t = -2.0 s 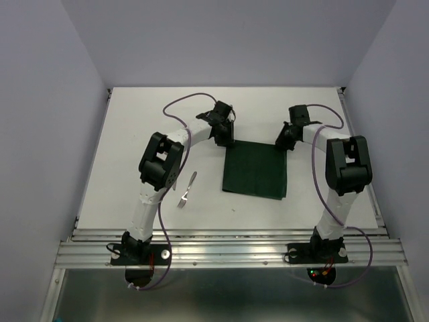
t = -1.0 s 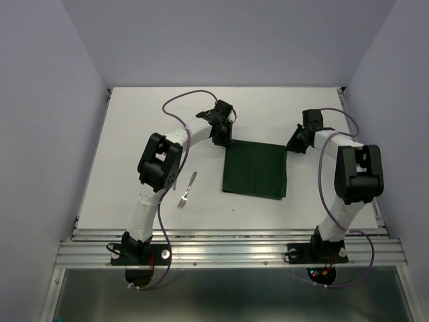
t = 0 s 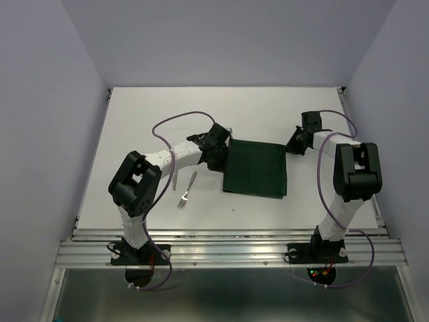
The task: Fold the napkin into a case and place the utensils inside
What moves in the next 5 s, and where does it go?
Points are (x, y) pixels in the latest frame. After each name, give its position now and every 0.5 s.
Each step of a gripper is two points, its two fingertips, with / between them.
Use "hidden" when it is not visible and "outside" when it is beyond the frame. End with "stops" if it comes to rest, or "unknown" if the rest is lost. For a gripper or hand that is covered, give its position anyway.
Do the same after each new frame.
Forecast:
dark green napkin: (255, 169) (255, 169) (255, 169) (255, 169) (255, 169) (256, 169) (258, 170) (263, 177) (263, 177) (260, 174) (253, 171)
robot's left gripper: (226, 172)/(226, 172) (226, 179)/(226, 179) (227, 178)/(227, 178) (227, 187)/(227, 187) (235, 154)/(235, 154) (227, 144)/(227, 144) (229, 143)/(229, 143) (230, 155)/(230, 155) (225, 142)/(225, 142) (231, 166)/(231, 166) (226, 176)/(226, 176)
robot's right gripper: (287, 150)/(287, 150) (288, 152)/(288, 152) (289, 152)/(289, 152) (290, 154)/(290, 154) (286, 163)/(292, 166) (286, 163)/(292, 166) (285, 168)/(290, 171) (283, 190)/(288, 193) (288, 194)/(295, 200) (277, 191)/(285, 196) (277, 188)/(286, 194)

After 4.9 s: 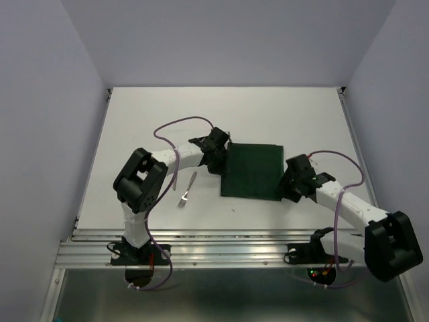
robot's left gripper: (226, 175)/(226, 175) (226, 177)/(226, 177) (225, 177)/(225, 177) (225, 176)/(225, 176) (224, 176)/(224, 176) (228, 169)/(228, 169) (225, 157)/(225, 157) (223, 158)/(223, 158) (223, 160)/(223, 160) stops
robot's right gripper: (276, 190)/(284, 195) (275, 195)/(282, 200) (276, 196)/(279, 198) (278, 197)/(280, 198) (280, 197)/(280, 197) (273, 176)/(273, 176) (257, 159)/(257, 159) (247, 157)/(247, 157) (240, 154)/(240, 154) (237, 156)/(237, 156) (235, 156)/(235, 156)

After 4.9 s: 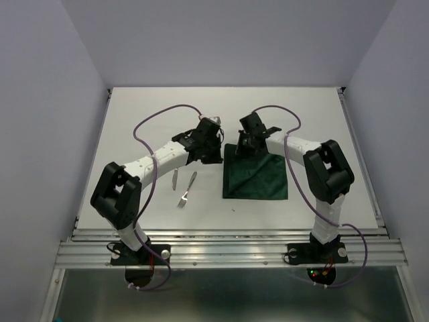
robot's left gripper: (221, 161)/(221, 161) (221, 162)/(221, 162) (220, 162)/(220, 162) (220, 163)/(220, 163) (220, 164)/(220, 164) (227, 165)/(227, 165) (229, 164)/(229, 164) (232, 168)/(232, 168) (233, 172)/(233, 172) (234, 174)/(234, 174) (237, 178)/(237, 178)
robot's right gripper: (235, 156)/(235, 156) (235, 156)/(235, 156) (236, 156)/(236, 156) (235, 155)/(235, 155) (232, 148)/(243, 152) (264, 151)/(264, 151) (267, 162)/(267, 162) (265, 157)/(266, 157) (267, 154)/(267, 154) (278, 149)/(278, 149) (279, 149)/(279, 149)

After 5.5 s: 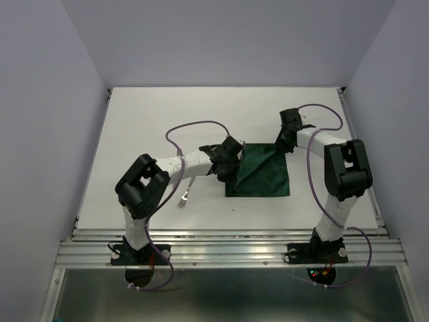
robot's left gripper: (235, 184)/(235, 184) (231, 181)/(231, 181) (231, 185)/(231, 185) (226, 188)/(226, 188) (238, 171)/(238, 171) (235, 181)/(235, 181) (235, 182)/(235, 182) (235, 182)/(235, 182) (235, 182)/(235, 182) (235, 182)/(235, 182) (231, 192)/(231, 192)
robot's right gripper: (279, 149)/(279, 149) (280, 151)/(280, 151) (280, 151)/(280, 151) (279, 152)/(280, 152) (260, 153)/(260, 154) (250, 169)/(251, 169) (261, 164)/(262, 164) (280, 150)/(281, 150) (285, 146)/(286, 147) (284, 147)/(285, 148) (284, 157)/(286, 158)

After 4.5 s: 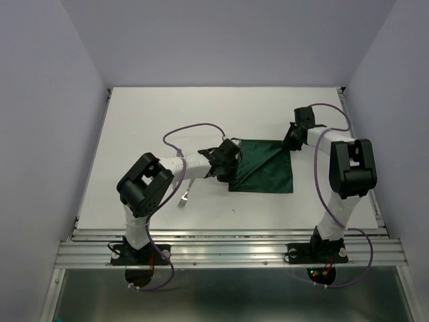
dark green napkin: (261, 166) (259, 175) (259, 177) (258, 171) (257, 168) stops
robot's left gripper: (235, 182)/(235, 182) (231, 192)/(231, 192) (214, 161)/(214, 161) (212, 156)/(212, 156) (206, 158)/(207, 158) (192, 156)/(202, 153) (193, 156)/(203, 153) (195, 158)/(205, 155) (199, 165)/(215, 159) (211, 170)/(225, 165) (220, 164)/(231, 158)
robot's right gripper: (284, 147)/(285, 148) (284, 157)/(286, 158) (264, 172)/(267, 173) (274, 178)/(279, 179) (269, 154)/(281, 157) (237, 169)/(250, 167) (228, 187)/(239, 184) (232, 187)/(240, 184) (237, 186)/(237, 186) stops

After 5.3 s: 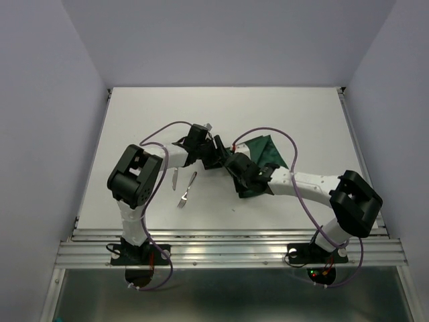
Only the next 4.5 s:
dark green napkin: (255, 166) (256, 167) (256, 170) (255, 170) (253, 169) (241, 164) (223, 159) (202, 154) (166, 139) (163, 144)
robot's left gripper: (222, 165)/(232, 160) (228, 162)/(229, 161) (228, 162)/(228, 162) (227, 162)/(227, 162) (227, 162)/(227, 162) (217, 148)/(217, 148) (204, 137)/(204, 137) (192, 132)/(192, 132) (152, 109)/(152, 109) (156, 118)/(156, 118)
robot's right gripper: (238, 184)/(238, 184) (240, 186)/(240, 186) (233, 189)/(245, 186) (228, 190)/(239, 187) (237, 189)/(237, 189) (225, 176)/(225, 176) (210, 166)/(210, 166) (195, 164)/(195, 164) (154, 151)/(154, 151) (169, 156)/(169, 156)

